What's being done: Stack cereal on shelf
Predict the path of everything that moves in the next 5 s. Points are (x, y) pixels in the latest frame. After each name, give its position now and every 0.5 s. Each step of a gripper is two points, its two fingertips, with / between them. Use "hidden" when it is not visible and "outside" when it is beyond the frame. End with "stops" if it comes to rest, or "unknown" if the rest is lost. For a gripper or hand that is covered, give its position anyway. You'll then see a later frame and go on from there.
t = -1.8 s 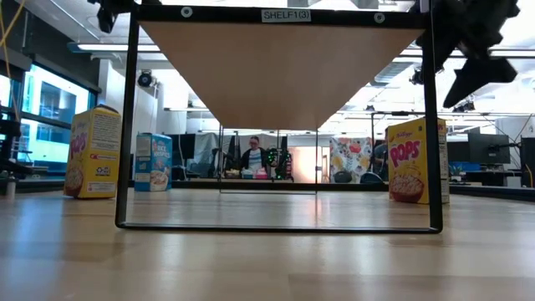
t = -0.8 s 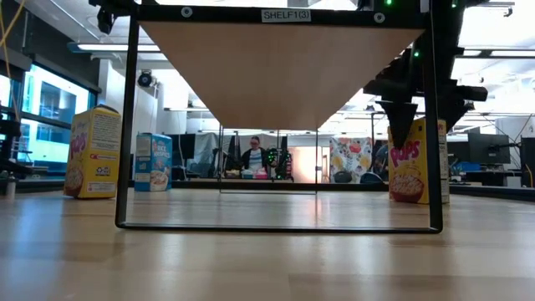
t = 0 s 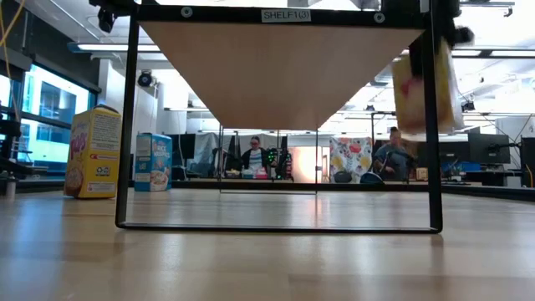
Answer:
yellow Corn Pops box: (426, 90) (357, 39) (312, 10) (316, 8) (317, 10) (320, 11) (338, 24) (335, 31) (333, 33) (332, 34) (328, 39)
robot's right gripper: (413, 91)/(420, 94) outside/(362, 3) (303, 27)/(315, 33) (307, 35)/(319, 40) (312, 27)/(323, 33) (314, 21)/(325, 27) (325, 53)/(337, 56) (314, 52)/(326, 56) (311, 53)/(324, 57) (316, 55)/(330, 58) (316, 55)/(333, 59)

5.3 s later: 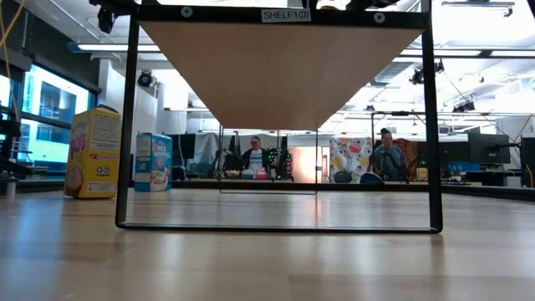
robot's left gripper: (163, 8)/(163, 8) (163, 8)/(163, 8) (163, 8)/(163, 8) (163, 9)/(163, 9) (165, 1)/(165, 1) (165, 0)/(165, 0) outside outside (160, 14)/outside (115, 65)/(86, 46) (128, 94)/(87, 83)
robot's right gripper: (309, 53)/(336, 60) (309, 37)/(339, 47) (329, 11)/(354, 24) (380, 49)/(382, 49) (343, 74)/(343, 74) (336, 70)/(336, 70) (372, 51)/(372, 51) (374, 16)/(374, 16) stops

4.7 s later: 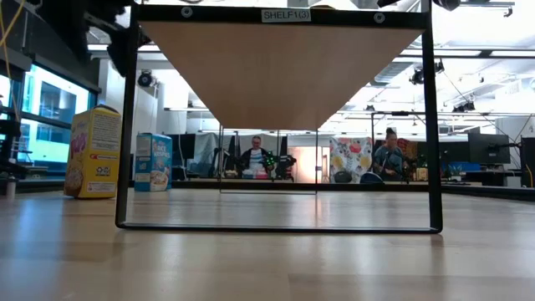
yellow Corn Pops box: (94, 153) (94, 153) (94, 153) (92, 153) (124, 88) (203, 2) (211, 6) (221, 13) (242, 28) (269, 39) (272, 40)
robot's left gripper: (127, 76)/(91, 63) (121, 112)/(78, 104) (115, 139)/(71, 135) (110, 140)/(85, 138) (134, 82)/(120, 78) outside outside (235, 24)/(220, 22) (256, 27)/(237, 26) (268, 19)/(245, 23) outside

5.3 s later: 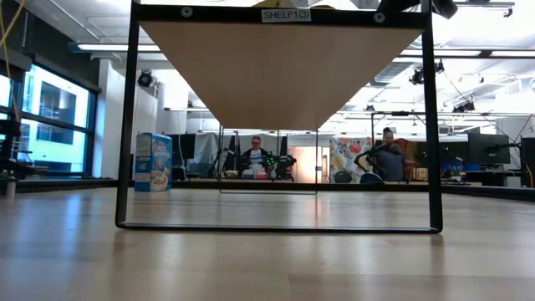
robot's left gripper: outside (234, 21)/(234, 21) (243, 58)/(243, 58) (248, 61)/(248, 61) (231, 68)/(231, 68) (252, 70)/(252, 70) (197, 49)/(198, 48) (154, 111)/(171, 108) (150, 136)/(171, 132) (142, 151)/(163, 149) (146, 148)/(154, 148)

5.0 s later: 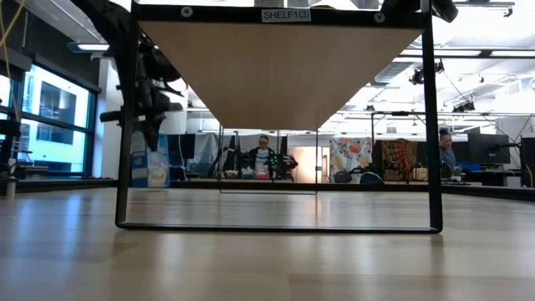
blue Rice Krispies box: (150, 159) (142, 73) hidden hidden hidden hidden (334, 7) (335, 8) (335, 8) (333, 9) (330, 10)
robot's left gripper: (146, 148)/(154, 148) (137, 67)/(142, 62) outside outside outside outside outside outside outside outside outside
robot's right gripper: (372, 39)/(372, 39) (372, 39)/(372, 39) (373, 40)/(373, 40) (374, 40)/(374, 40) (373, 35)/(373, 35) (372, 35)/(372, 35) (372, 35)/(372, 35) (370, 26)/(370, 26) outside outside (358, 17)/(358, 17)

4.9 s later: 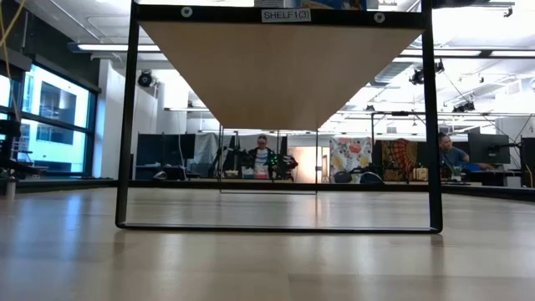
blue Rice Krispies box: (331, 9) (324, 12) (316, 17) (316, 18) (317, 19) (319, 20) stops
robot's left gripper: outside outside outside outside outside outside outside outside outside (62, 44)/(82, 21) outside
robot's right gripper: (357, 9)/(357, 9) (356, 35)/(356, 35) (343, 44)/(343, 44) (339, 50)/(339, 50) (358, 59)/(358, 59) (335, 45)/(335, 45) (370, 46)/(370, 46) (391, 31)/(391, 31) (390, 32)/(390, 32) (394, 40)/(394, 40) (399, 44)/(399, 44)

